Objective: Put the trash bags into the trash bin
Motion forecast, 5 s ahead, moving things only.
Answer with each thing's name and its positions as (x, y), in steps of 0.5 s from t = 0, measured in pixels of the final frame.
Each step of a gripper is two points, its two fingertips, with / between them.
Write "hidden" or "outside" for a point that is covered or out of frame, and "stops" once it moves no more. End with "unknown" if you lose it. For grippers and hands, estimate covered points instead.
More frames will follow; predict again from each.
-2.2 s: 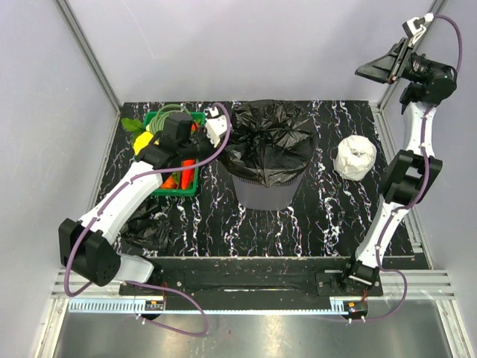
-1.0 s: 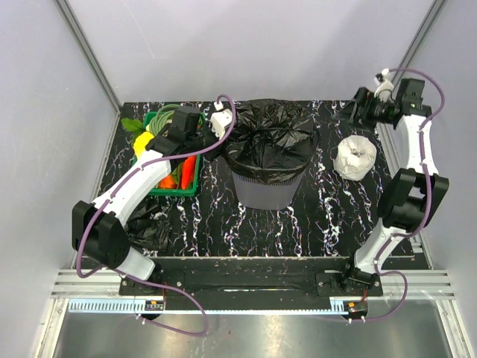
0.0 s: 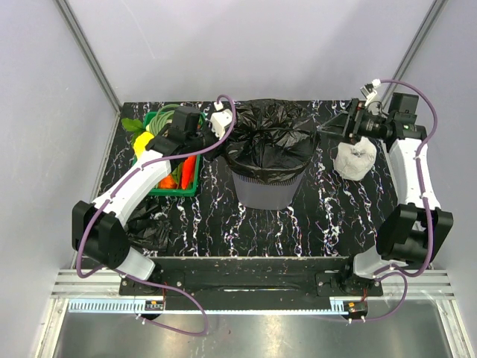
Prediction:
right gripper: (317, 132)/(321, 125) (310, 134)/(312, 130) (311, 133)/(312, 130) (312, 131)/(313, 129) (313, 130)/(314, 128) (318, 128)/(318, 126) (320, 135)/(321, 133) (320, 145)/(321, 142) (319, 147)/(320, 145) (321, 144)/(321, 141) (323, 139)/(323, 136)

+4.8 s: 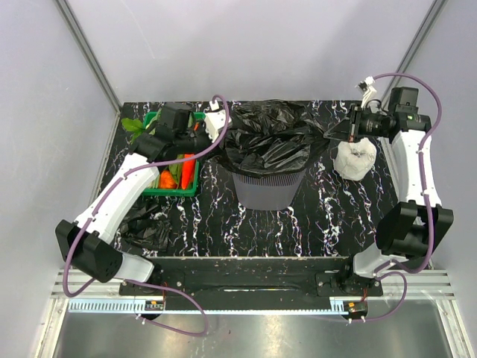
left gripper: (222, 151)/(222, 148) (222, 151)/(222, 148) (223, 153)/(223, 151) (224, 155)/(224, 153) (225, 156)/(225, 154) (227, 159)/(227, 157) stops
right gripper: (323, 136)/(323, 134) (323, 143)/(323, 141) (321, 147)/(322, 145) (319, 151)/(320, 148) (322, 149)/(323, 145) (324, 156)/(326, 150) (312, 166)/(319, 157) (308, 167)/(313, 160) (310, 166)/(312, 162) (311, 169)/(313, 166) (310, 177)/(312, 173)

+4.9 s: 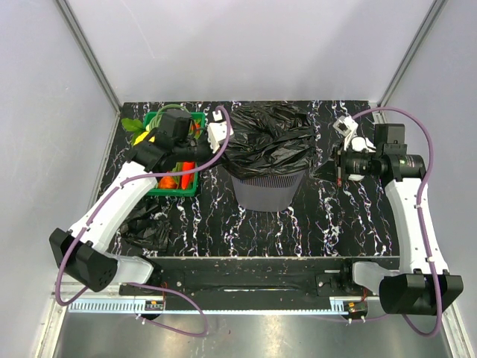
right gripper: (311, 177)/(312, 174) (306, 176)/(312, 170) (306, 163)/(311, 158) (309, 161)/(312, 157) (311, 160)/(312, 158) (312, 163)/(313, 161) (313, 174)/(314, 171) (308, 186)/(312, 181) (306, 187)/(314, 176) (305, 178)/(313, 166) (308, 171)/(311, 166)

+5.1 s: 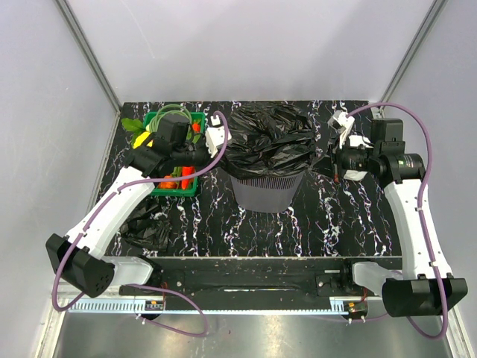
left gripper: (224, 163)/(224, 160) (224, 163)/(224, 160) (225, 165)/(225, 163) (227, 172)/(227, 170) (225, 177)/(225, 174) (209, 164)/(202, 158) (219, 155)/(216, 150) (220, 156)/(219, 151) (221, 154)/(220, 151) (220, 159)/(219, 157) (216, 163)/(214, 159)
right gripper: (309, 169)/(311, 166) (311, 177)/(312, 175) (311, 191)/(312, 189) (309, 190)/(310, 188) (308, 192)/(309, 189) (309, 183)/(316, 173) (310, 157)/(315, 147) (310, 153)/(316, 143) (317, 140)/(323, 134) (322, 137)/(328, 140) (319, 136)/(326, 143)

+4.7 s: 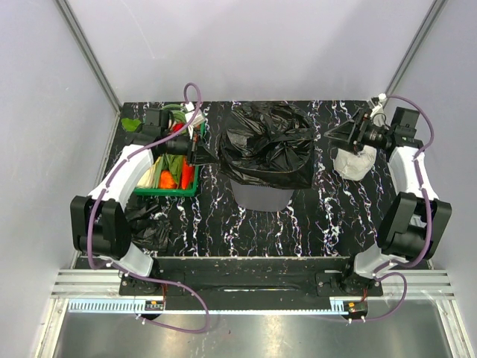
left gripper: (219, 162)/(218, 160) (213, 161)/(210, 154) (219, 160)/(216, 149) (224, 158)/(222, 152) (223, 157)/(223, 154) (222, 161)/(222, 159) (222, 166)/(222, 163) (223, 167)/(223, 165) (224, 169)/(224, 167) (224, 175)/(225, 172) (222, 183)/(225, 177)
right gripper: (323, 135)/(330, 143) (315, 136)/(321, 144) (311, 138)/(315, 144) (310, 139)/(312, 144) (310, 142)/(312, 146) (312, 146)/(313, 148) (311, 149)/(312, 151) (309, 151)/(310, 153) (308, 151)/(309, 154) (307, 155)/(308, 157) (306, 158)/(307, 161)

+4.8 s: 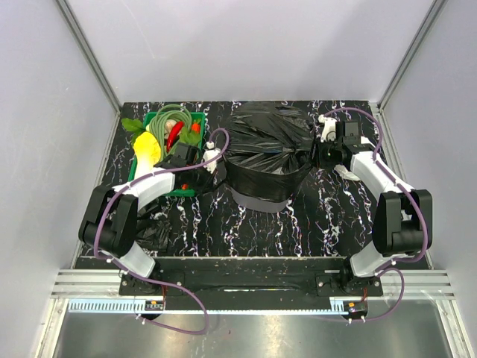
left gripper: (224, 183)/(225, 178) (218, 185)/(225, 175) (217, 167)/(214, 162) (213, 141)/(211, 138) (220, 137)/(219, 131) (224, 137)/(223, 130) (225, 141)/(225, 137) stops
right gripper: (306, 158)/(307, 160) (306, 158)/(307, 162) (305, 156)/(308, 163) (305, 152)/(308, 160) (304, 152)/(307, 160) (307, 153)/(309, 160) (313, 153)/(315, 160) (320, 151)/(319, 160) (322, 154)/(317, 164) (316, 152)/(313, 159) (309, 152)/(309, 156)

